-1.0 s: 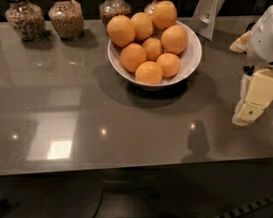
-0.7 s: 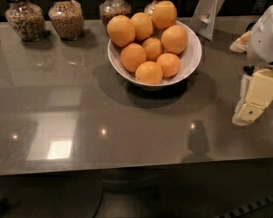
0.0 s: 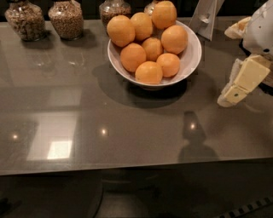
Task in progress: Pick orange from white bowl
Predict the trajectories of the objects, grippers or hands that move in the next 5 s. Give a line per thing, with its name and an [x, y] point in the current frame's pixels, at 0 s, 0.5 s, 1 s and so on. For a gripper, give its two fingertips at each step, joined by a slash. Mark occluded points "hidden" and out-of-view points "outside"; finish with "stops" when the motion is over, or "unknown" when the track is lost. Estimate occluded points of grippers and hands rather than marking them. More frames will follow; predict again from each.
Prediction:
robot gripper with cream fingers: [222, 103]/[226, 33] [193, 76]/[205, 14] [169, 49]/[186, 0] [166, 49]/[182, 0] [163, 44]/[177, 0] [160, 34]/[172, 0] [157, 18]/[170, 0] [154, 19]/[167, 0] [153, 22]/[165, 0] [153, 24]/[163, 0] [155, 27]/[163, 3]

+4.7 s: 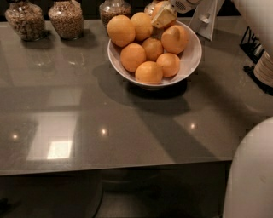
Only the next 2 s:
robot gripper with cream fingers: [154, 25]/[163, 1] [155, 29]/[163, 4] stops

